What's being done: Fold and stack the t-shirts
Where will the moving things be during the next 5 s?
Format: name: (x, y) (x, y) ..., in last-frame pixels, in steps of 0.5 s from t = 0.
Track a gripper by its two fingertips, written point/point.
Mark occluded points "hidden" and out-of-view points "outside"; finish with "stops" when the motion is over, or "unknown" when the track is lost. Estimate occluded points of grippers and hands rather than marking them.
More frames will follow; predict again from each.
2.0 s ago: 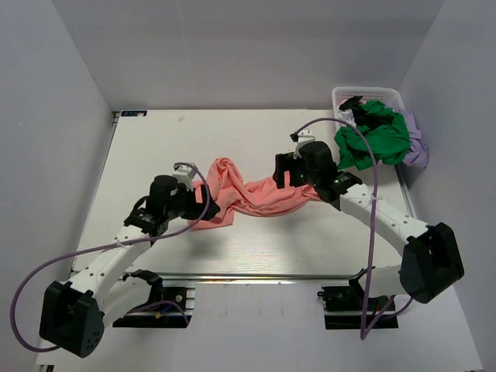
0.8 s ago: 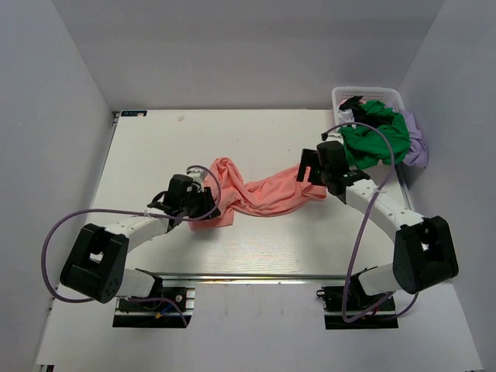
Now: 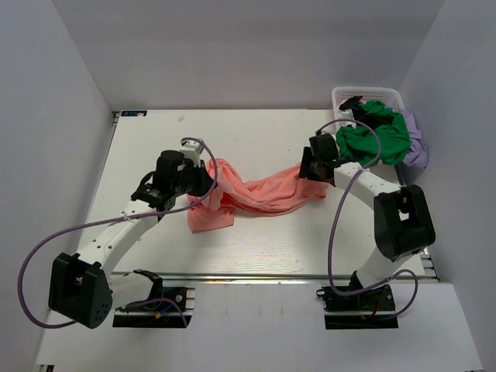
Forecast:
salmon pink t-shirt: (252, 194) (250, 189) (236, 143) (226, 137) (198, 159) (229, 200) (236, 200) (236, 188) (235, 185) stops
robot's left gripper: (216, 184)/(216, 184) (204, 161)/(204, 161) (147, 107)/(147, 107) (101, 78)/(101, 78) (48, 72)/(48, 72) (157, 104)/(157, 104) (191, 119)/(191, 119) (190, 109)/(190, 109) (184, 101)/(205, 100) (184, 156)/(206, 151) (175, 182)/(196, 173)
robot's right gripper: (302, 174)/(315, 176) (315, 154)/(315, 154) (351, 99)/(351, 99) (370, 88)/(370, 88) (378, 132)/(378, 132) (331, 160)/(331, 160) (313, 172)/(313, 172) (308, 140)/(308, 140) (296, 126)/(317, 128) (295, 167)/(314, 168) (298, 188)/(317, 191)

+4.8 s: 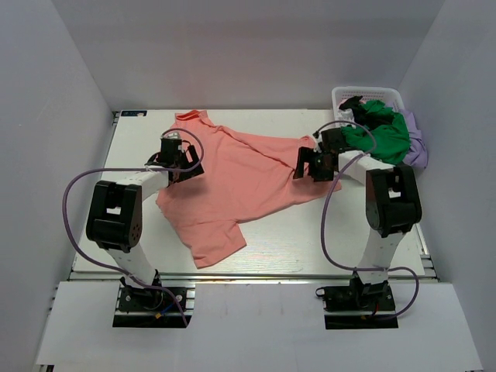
salmon pink t-shirt: (235, 183) (236, 186) (228, 202) (228, 202) (228, 202) (228, 202) (236, 199) (240, 192) (240, 190) stops
robot's left gripper: (179, 178)/(200, 170) (166, 187)/(187, 178) (148, 193)/(169, 183) (165, 160)/(186, 152) (165, 164)/(187, 157) (165, 166)/(187, 159) (169, 175)/(190, 169) (169, 181)/(190, 175) (165, 179)/(186, 172) (171, 156)/(191, 150) (176, 141)/(195, 135)
robot's right gripper: (294, 178)/(314, 180) (298, 206)/(318, 209) (298, 224)/(319, 225) (290, 210)/(309, 210) (289, 202)/(299, 203) (294, 189)/(294, 189) (299, 143)/(299, 143) (318, 122)/(318, 122) (310, 116)/(325, 124) (278, 137)/(297, 138) (288, 147)/(307, 150)

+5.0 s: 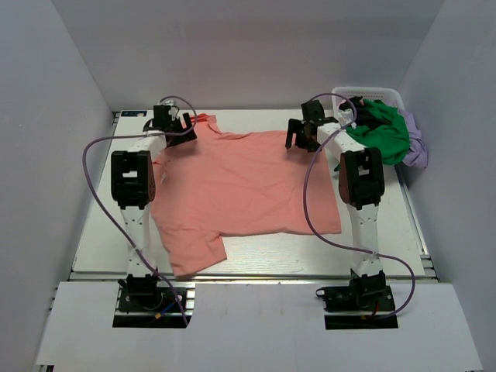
salmon pink t-shirt: (239, 188) (236, 171) (236, 171) (236, 171) (236, 171) (236, 171) (236, 171) (236, 171) (237, 174) (237, 176) (237, 169)
robot's left gripper: (176, 143)/(195, 137) (179, 125)/(198, 121) (160, 131)/(182, 123) (155, 231)/(175, 215) (161, 253)/(180, 235) (159, 255)/(171, 242) (170, 239)/(170, 239) (173, 244)/(173, 244) (174, 242)/(174, 242) (178, 231)/(178, 231) (187, 173)/(187, 173)
robot's right gripper: (288, 148)/(308, 151) (282, 132)/(300, 134) (282, 135)/(304, 133) (298, 187)/(320, 188) (301, 189)/(324, 191) (303, 192)/(327, 194) (311, 208)/(333, 212) (314, 210)/(327, 215) (324, 216)/(324, 216) (319, 226)/(319, 226) (312, 192)/(312, 192)

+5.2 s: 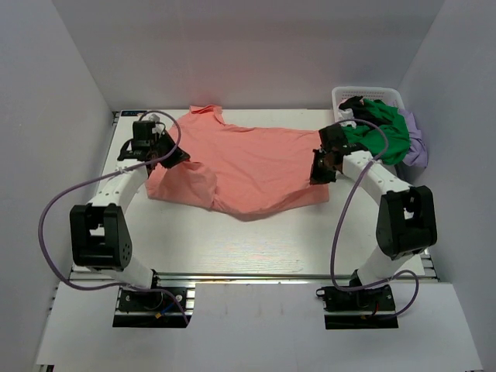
salmon pink t-shirt: (236, 167) (236, 159) (236, 156) (236, 156) (235, 159) (233, 172) (229, 200) stops
robot's left gripper: (188, 156)/(188, 156) (185, 132)/(185, 132) (183, 130)/(183, 130) (175, 135)/(192, 124) (176, 173)/(193, 161) (165, 208)/(182, 193) (155, 232)/(173, 213) (151, 169)/(171, 156) (160, 140)/(180, 134) (174, 138)/(174, 138) (178, 139)/(178, 139)
robot's right gripper: (312, 183)/(312, 183) (317, 166)/(317, 166) (320, 167)/(320, 167) (304, 155)/(325, 160) (292, 173)/(312, 177) (296, 197)/(316, 202) (297, 226)/(317, 228) (299, 168)/(321, 171) (298, 148)/(320, 152) (299, 145)/(320, 150) (301, 151)/(318, 156)

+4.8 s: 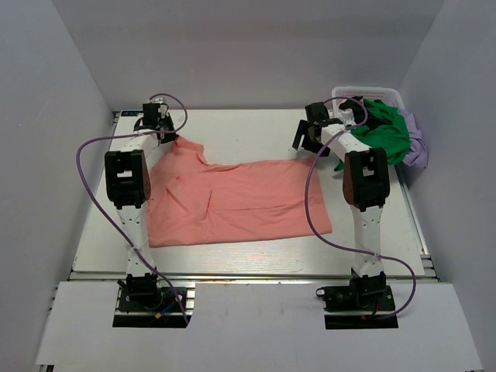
salmon pink t-shirt: (229, 201) (229, 201) (229, 201) (229, 203) (229, 203) (229, 203) (230, 204) (232, 208) (232, 213) stops
robot's left gripper: (176, 137)/(176, 137) (179, 137)/(179, 137) (175, 138)/(175, 138) (171, 165)/(171, 165) (171, 164)/(171, 164) (170, 162)/(170, 162) (168, 173)/(168, 173) (158, 195)/(158, 195) (150, 216)/(150, 216) (140, 237)/(159, 218) (156, 205)/(176, 190)
robot's right gripper: (299, 149)/(318, 155) (311, 154)/(311, 154) (318, 160)/(318, 160) (316, 154)/(320, 155) (306, 150)/(318, 153) (311, 157)/(315, 158) (316, 160)/(316, 160) (325, 163)/(325, 163) (330, 177)/(330, 177) (320, 202)/(343, 210) (312, 181)/(334, 187)

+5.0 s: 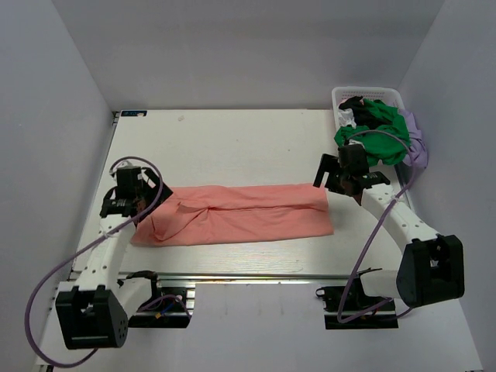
salmon pink t-shirt: (231, 215) (231, 215) (231, 215) (231, 215) (231, 215) (231, 215) (231, 215) (230, 214) (241, 191) (248, 172) (246, 175)
robot's left gripper: (151, 209)/(170, 192) (181, 203)/(199, 196) (202, 218)/(218, 216) (208, 227)/(225, 225) (188, 210)/(211, 203) (189, 240)/(209, 229) (201, 196)/(221, 188) (180, 216)/(199, 202) (191, 164)/(208, 152) (244, 120)/(257, 119) (250, 117)/(265, 118)
robot's right gripper: (316, 182)/(339, 188) (297, 185)/(318, 189) (296, 189)/(317, 193) (297, 189)/(318, 194) (298, 190)/(319, 194) (299, 192)/(320, 196) (293, 190)/(314, 192) (288, 194)/(307, 197) (286, 203)/(305, 202) (252, 235)/(261, 223) (235, 248)/(243, 231)

